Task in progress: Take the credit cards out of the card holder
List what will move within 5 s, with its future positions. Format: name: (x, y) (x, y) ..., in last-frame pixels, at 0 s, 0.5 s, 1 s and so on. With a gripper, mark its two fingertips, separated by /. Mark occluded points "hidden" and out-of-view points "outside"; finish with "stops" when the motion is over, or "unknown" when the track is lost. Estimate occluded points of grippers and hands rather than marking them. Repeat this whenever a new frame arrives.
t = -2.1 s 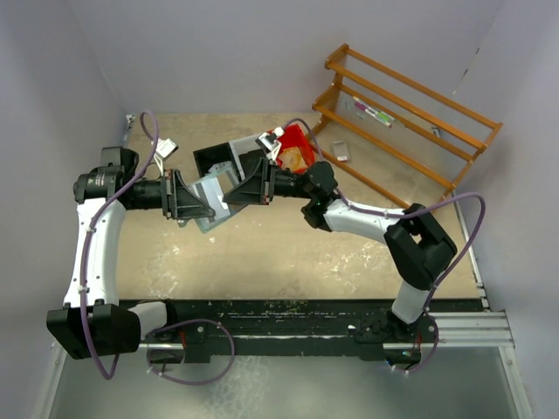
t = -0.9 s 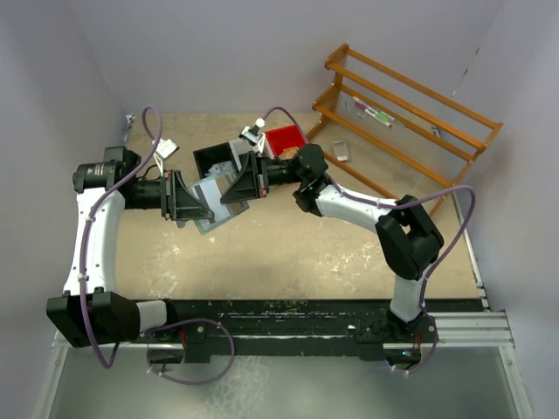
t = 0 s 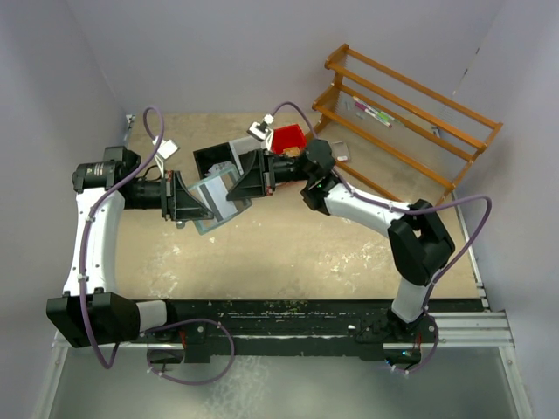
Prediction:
pale green card holder: (219, 200) (221, 202) (216, 194) (200, 182) (206, 185) (211, 189) (213, 186) (215, 183) (218, 184) stops
white card with dark stripe: (219, 198) (219, 200) (246, 180) (244, 156) (225, 168) hidden hidden hidden hidden hidden hidden
gold card: hidden hidden (228, 186) (213, 173) (219, 178) (224, 183) (228, 179) (229, 177) (231, 178) (229, 183) (230, 183)
robot's left gripper: (214, 213)/(214, 213) (214, 214)/(214, 214) (211, 209)/(211, 209) (196, 196)/(197, 197) (202, 202)/(203, 203) (206, 205)/(206, 205) (208, 203)/(209, 204) stops
robot's right gripper: (226, 198)/(226, 197) (222, 201)/(222, 201) (250, 181)/(250, 181) (245, 157)/(245, 157) (221, 175)/(221, 175) (215, 171)/(224, 171) (235, 151)/(244, 145) (246, 181)/(239, 181) (245, 188)/(242, 187) (249, 193)/(245, 191) (245, 187)/(244, 185)

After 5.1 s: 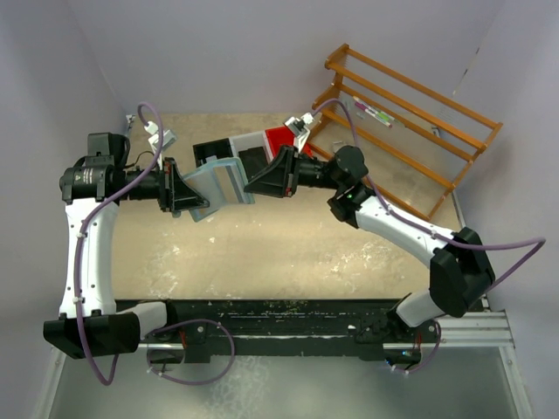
pale green card holder: (218, 187) (220, 185) (220, 188) (219, 186) (218, 182) (221, 176) (229, 161) (228, 169) stops
gold card: (230, 183) (229, 182) (230, 185) (229, 183) (229, 179) (232, 176) (239, 163) (231, 172) (216, 177) (214, 176) (210, 175)
robot's left gripper: (208, 200)/(209, 201) (208, 201)/(209, 202) (209, 201)/(210, 202) (208, 200)/(209, 201) (208, 199)/(209, 200) (208, 197)/(212, 206) (210, 194)/(215, 203) (203, 186)/(213, 196) (198, 181)/(215, 196) (199, 181)/(215, 195) (211, 184)/(216, 195)
robot's right gripper: (245, 187)/(244, 185) (243, 182)/(243, 182) (243, 189)/(243, 187) (241, 183)/(241, 181) (233, 191)/(236, 186) (240, 184)/(240, 183) (248, 168)/(249, 167) (251, 175)/(251, 174) (240, 179)/(240, 178) stops

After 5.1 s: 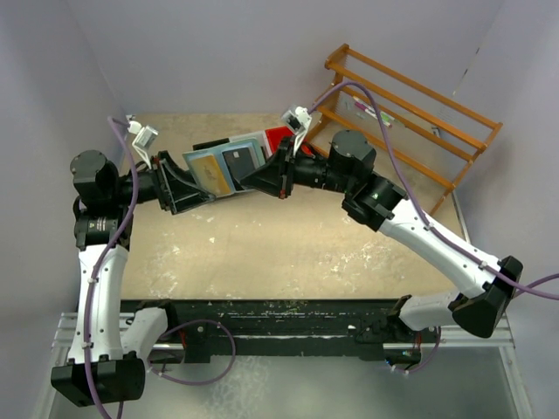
pale green card holder: (224, 168) (229, 170) (229, 171) (226, 175) (231, 179) (230, 181) (225, 187) (223, 190) (222, 194) stops
gold card: (210, 175) (214, 173) (214, 173) (214, 176) (218, 181) (217, 183) (214, 187) (213, 190) (215, 194) (220, 198) (226, 198)
black card: (240, 168) (245, 168) (246, 168) (242, 172) (247, 178) (247, 181) (240, 186) (237, 189) (239, 197) (242, 203) (244, 203)
robot's left gripper: (211, 183)/(214, 193) (212, 183)/(212, 184) (212, 182)/(212, 183) (210, 187)/(211, 187) (214, 191)/(214, 192) (214, 194)/(214, 194) (213, 194)/(213, 195) (213, 199)/(212, 201) stops
robot's right gripper: (242, 178)/(242, 177) (243, 178)/(243, 178) (258, 175)/(270, 164) (251, 176)/(258, 167) (234, 193)/(237, 187) (230, 191)/(230, 187) (225, 190)/(225, 189) (219, 194)/(219, 194) (226, 198)/(224, 197) (227, 206)/(227, 206) (237, 204)/(237, 204)

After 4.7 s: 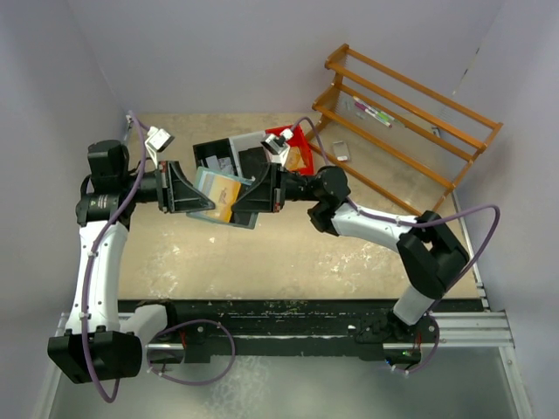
pale green card holder: (224, 198) (224, 193) (223, 188) (213, 182) (216, 186) (219, 187) (221, 188) (223, 185) stops
gold card: (223, 199) (229, 197) (234, 196) (274, 150) (287, 155) (287, 155) (290, 158) stops
black card: (244, 205) (245, 201) (244, 194) (228, 185) (231, 190) (236, 192) (238, 193) stops
robot's left gripper: (215, 201)/(215, 201) (215, 197)/(215, 197) (214, 191)/(215, 192) (206, 185)/(208, 185) (208, 190)/(210, 191) (211, 191)/(212, 192) (212, 192)/(213, 193) (213, 190)/(213, 191) (212, 186)/(212, 187) (213, 187)/(213, 188) (186, 171)/(205, 177)
robot's right gripper: (232, 206)/(232, 206) (236, 202)/(235, 201) (237, 196)/(237, 196) (276, 154)/(276, 154) (291, 156)/(291, 156) (289, 155)/(290, 155) (288, 144)/(302, 140) (277, 160)/(295, 151) (256, 198)/(251, 186) (250, 196)/(250, 195) (248, 199)/(247, 199)

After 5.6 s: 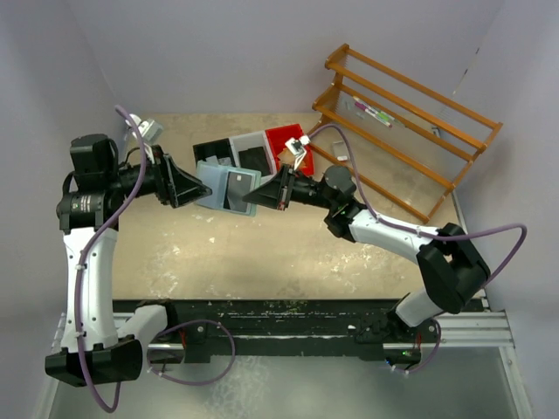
pale green card holder: (227, 189) (215, 200) (214, 199) (212, 198) (211, 197) (213, 200) stops
black card: (238, 192) (227, 202) stops
robot's left gripper: (201, 179)/(211, 187) (210, 188)/(214, 193) (211, 192)/(214, 194) (212, 195)/(214, 196) (213, 194)/(213, 194) (212, 195)/(212, 196) (213, 202)/(215, 204) (214, 207)/(216, 208) stops
robot's right gripper: (243, 197)/(244, 197) (234, 205)/(234, 205) (231, 202)/(231, 202) (230, 205)/(230, 205) (231, 206)/(230, 205) (230, 207)/(230, 207) (236, 207)/(235, 207) stops

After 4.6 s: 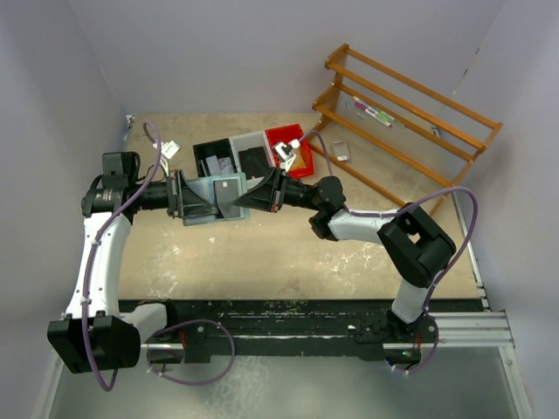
pale green card holder: (215, 199) (216, 200) (220, 202) (215, 200) (212, 199) (217, 200) (221, 201) (224, 201) (223, 200) (222, 202) (241, 201)
robot's right gripper: (234, 202)/(233, 202) (235, 203)/(235, 203) (239, 206)/(238, 205) (233, 203)/(233, 203) (230, 201)/(229, 201) (232, 205)/(231, 204) (236, 206)/(236, 205) (239, 204)/(239, 204) (238, 204)/(238, 204) (238, 204)/(238, 204) (253, 200)/(253, 200)

